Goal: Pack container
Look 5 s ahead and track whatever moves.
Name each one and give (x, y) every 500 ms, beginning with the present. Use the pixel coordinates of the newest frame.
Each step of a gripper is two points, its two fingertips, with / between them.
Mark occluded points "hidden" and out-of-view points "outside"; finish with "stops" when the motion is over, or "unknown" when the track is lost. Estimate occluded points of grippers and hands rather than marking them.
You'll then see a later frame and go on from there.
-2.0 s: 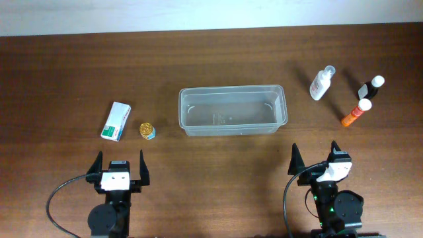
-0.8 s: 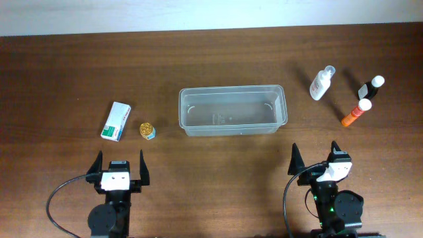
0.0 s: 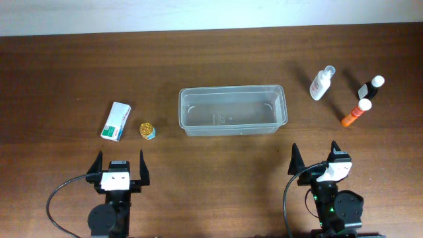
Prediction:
robot's right gripper: (296, 145)/(329, 143) (289, 145)/(319, 134) (299, 124)/(337, 113) (343, 53)/(382, 57) (329, 46)/(361, 50) (321, 69)/(350, 72) (313, 80)/(341, 80) (308, 85)/(334, 83) (309, 82)/(334, 79) (314, 80)/(333, 78) (317, 78)/(324, 78)

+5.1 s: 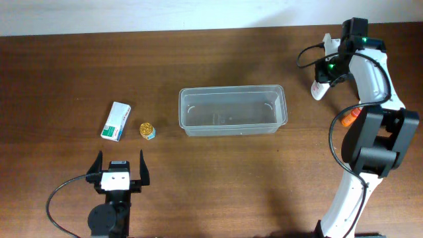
white spray bottle: (323, 84) (321, 85) (320, 73) (260, 82) (222, 88) (210, 93) (207, 100) (204, 102) (201, 103) (198, 104) (195, 105)
robot's right gripper: (317, 79)/(324, 78) (315, 84)/(321, 84) (314, 64)/(321, 64) (256, 70)/(263, 69) (210, 84)/(217, 80) (199, 89)/(205, 85) (200, 98)/(206, 95) (194, 97)/(200, 95) (194, 97)/(201, 96) (192, 99)/(199, 97) (190, 100)/(197, 98)

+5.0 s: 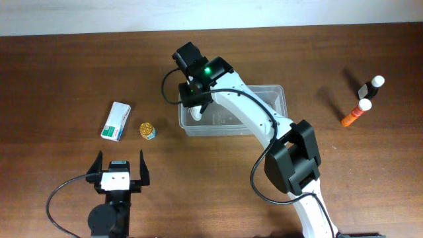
white spray bottle: (195, 105) (195, 104) (195, 106) (194, 107) (192, 107) (190, 109) (189, 109) stops
robot's right gripper: (190, 100)/(197, 98) (190, 98)/(197, 97) (191, 101)/(198, 100) (188, 102)/(195, 101) (187, 102)/(194, 101) (184, 102)/(197, 100) (181, 100)/(196, 97) (184, 84)/(203, 81) (250, 52)/(279, 52) (283, 58)/(321, 59) (357, 88)/(396, 102)

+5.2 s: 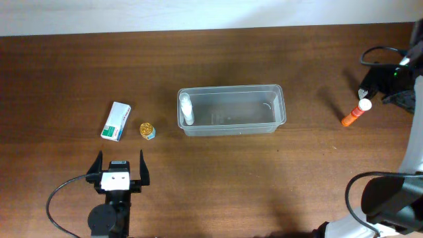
orange tube with white cap: (356, 113) (356, 113) (356, 113) (356, 113) (358, 114) (357, 102) (306, 85) (250, 80) (219, 90) (211, 94) (209, 96)
robot's right gripper: (366, 87)/(401, 105) (354, 93)/(386, 108) (346, 101)/(369, 112) (348, 107)/(361, 113) (356, 110)/(359, 111) (353, 104)/(355, 105) (320, 64)/(323, 64) (240, 79)/(244, 78) (213, 91)/(217, 91) (209, 95)/(213, 94) (202, 98)/(207, 97)

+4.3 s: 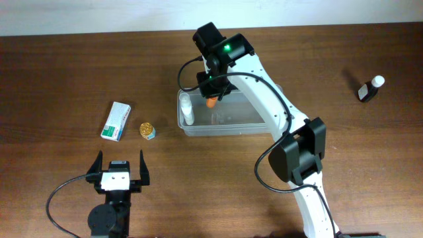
orange tube with white cap: (212, 93) (210, 95) (208, 97) (206, 99) (204, 100) (203, 100) (200, 98) (198, 97) stops
robot's right gripper: (210, 93)/(214, 93) (203, 97)/(208, 96) (203, 100)/(208, 98) (203, 102)/(208, 101) (200, 101)/(207, 100) (198, 100)/(207, 98) (195, 95)/(206, 92) (205, 74)/(221, 71) (302, 45)/(322, 48) (353, 65)/(385, 72) (378, 68)/(409, 78)

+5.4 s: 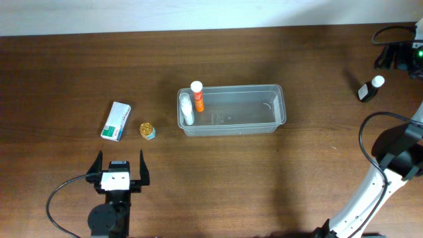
dark bottle with white cap: (370, 89) (370, 89) (370, 89) (370, 89) (370, 89) (369, 90) (369, 89) (367, 87) (365, 83) (327, 65) (289, 49)
robot's right gripper: (376, 63)/(407, 72) (375, 69)/(405, 75) (367, 81)/(395, 86) (357, 87)/(383, 91) (349, 84)/(373, 85) (354, 90)/(376, 92) (359, 91)/(372, 91) (362, 91)/(369, 91) (358, 87)/(364, 89) (340, 53)/(347, 54) (273, 50)/(280, 49)

